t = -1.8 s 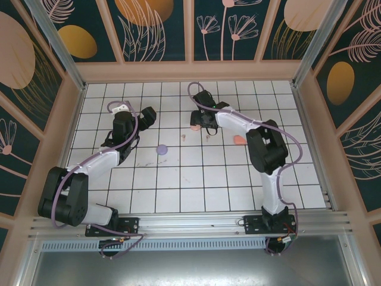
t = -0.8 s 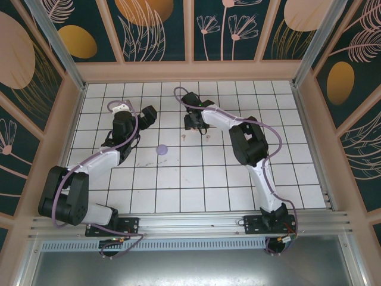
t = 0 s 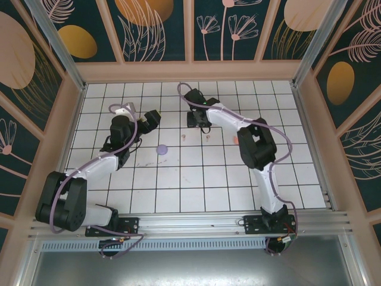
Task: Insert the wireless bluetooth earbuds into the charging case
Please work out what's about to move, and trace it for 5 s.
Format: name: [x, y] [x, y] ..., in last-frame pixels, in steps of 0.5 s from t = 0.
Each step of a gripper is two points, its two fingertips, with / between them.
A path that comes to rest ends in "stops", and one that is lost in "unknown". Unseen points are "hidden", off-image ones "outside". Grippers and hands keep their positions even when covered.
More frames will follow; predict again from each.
round pink charging case: hidden hidden hidden [191, 119] [191, 120] [191, 120] [192, 121] [198, 122] [205, 123] [209, 123] [209, 122]
robot's left gripper: [143, 119]/[157, 112] [159, 125]/[168, 123] [176, 125]/[183, 125] [184, 122]/[188, 123] [187, 119]/[191, 120] [190, 118]/[192, 119] [190, 119]/[192, 119] [198, 119]/[199, 120] [208, 123]/[208, 124] stops
robot's right gripper: [193, 123]/[201, 123] [195, 105]/[203, 109] [192, 113]/[198, 120] [189, 113]/[194, 121] [187, 114]/[193, 121] [188, 113]/[194, 121] [187, 108]/[197, 121] [224, 99]/[233, 110] [214, 121]/[226, 120] [211, 127]/[222, 125] [216, 124]/[226, 123]

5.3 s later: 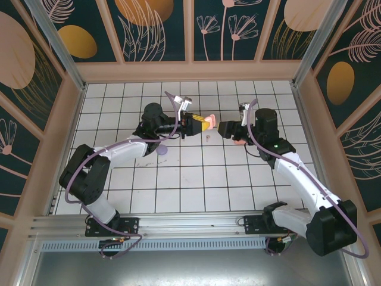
robot's left gripper: [208, 122]/[209, 124] [208, 122]/[209, 123] [208, 121]/[209, 123] [208, 121]/[209, 123] [208, 121]/[209, 122] [208, 119]/[209, 123] [205, 116]/[208, 123] [203, 116]/[208, 126] [202, 122]/[206, 132] [203, 126]/[206, 135] [204, 127]/[207, 134]
robot's right gripper: [218, 125]/[229, 124] [218, 126]/[224, 125] [216, 124]/[221, 123] [214, 123]/[219, 122] [213, 121]/[216, 120] [214, 120]/[214, 120] [219, 118]/[219, 118] [224, 119]/[224, 119] [218, 125]/[218, 125] [214, 126]/[215, 125] [212, 127]/[212, 127]

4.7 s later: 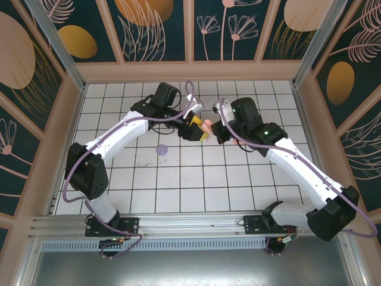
round pink charging case: [207, 127] [206, 127] [207, 125] [187, 119] [167, 114] [148, 108] [145, 108] [144, 108] [144, 109] [143, 108] [149, 111]
robot's left gripper: [204, 127]/[207, 135] [205, 128]/[207, 134] [207, 129]/[208, 131] [194, 126]/[196, 128] [163, 112]/[166, 113] [150, 110]/[154, 111] [147, 110]/[151, 110] [146, 110]/[150, 111] [146, 111]/[150, 112] [146, 111]/[149, 111] [151, 113]/[154, 114]
robot's right gripper: [213, 126]/[213, 126] [212, 127]/[212, 127] [212, 125]/[215, 124] [219, 114]/[233, 109] [200, 132]/[213, 133] [185, 131]/[195, 131] [181, 134]/[189, 134] [180, 137]/[187, 136] [181, 136]/[187, 136] [182, 136]/[185, 136] [187, 127]/[189, 127]

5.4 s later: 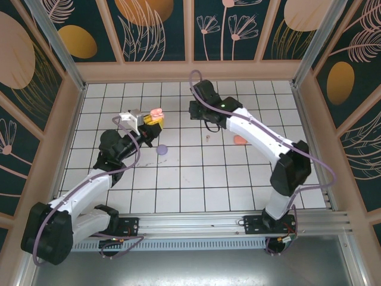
round pink charging case: [157, 114] [170, 128] [178, 122] [186, 116] [189, 114] [190, 115] [190, 116] [191, 116] [190, 117] [187, 119] [183, 121]
robot's left gripper: [159, 117]/[162, 119] [172, 130]/[175, 133] [186, 120]/[188, 124] [191, 116]/[193, 120] [192, 115]/[194, 119] [193, 116]/[196, 121] [194, 117]/[196, 121] [194, 116]/[196, 121] [195, 117]/[197, 122] [195, 115]/[197, 120] [189, 121]/[191, 125]
robot's right gripper: [195, 109]/[198, 109] [203, 101]/[206, 101] [199, 110]/[202, 108] [195, 112]/[198, 110] [190, 115]/[192, 113] [189, 115]/[192, 113] [191, 113]/[193, 111] [191, 113]/[193, 111] [191, 116]/[193, 115] [187, 118]/[200, 109] [217, 89]/[233, 89]

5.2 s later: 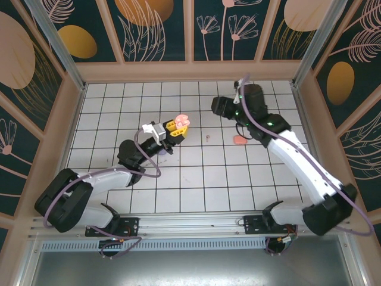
round pink charging case: [182, 122] [178, 123] [175, 124] stops
pink earbud: [185, 123] [182, 124] [179, 125] stops
robot's left gripper: [184, 123]/[187, 127] [175, 126]/[178, 130] stops
robot's right gripper: [216, 102]/[230, 104] [211, 131]/[222, 133] [205, 132]/[214, 133] [203, 135]/[212, 135] stops

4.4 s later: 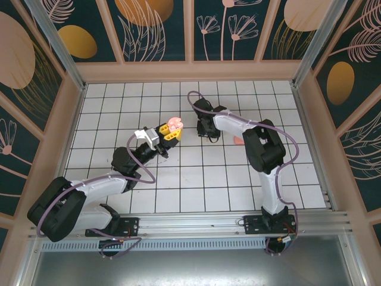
round pink charging case: [175, 125] [175, 125] [175, 125] [175, 125] [176, 124] [177, 122] [179, 120] stops
pink earbud: [179, 125] [179, 125] [179, 125] [179, 125] [180, 124] [181, 122] [183, 121] [185, 120] hidden hidden hidden
robot's left gripper: [178, 125]/[180, 129] [178, 125]/[180, 129] [178, 125]/[180, 129] [178, 125]/[180, 129] [178, 124]/[180, 128] [180, 123]/[182, 127] [183, 120]/[185, 125] stops
robot's right gripper: [204, 133]/[210, 134] [205, 135]/[211, 136] [205, 137]/[210, 137] [206, 136]/[209, 136] [207, 123]/[209, 123] [210, 98]/[212, 98] [198, 103]/[200, 102] [187, 115]/[189, 114] stops

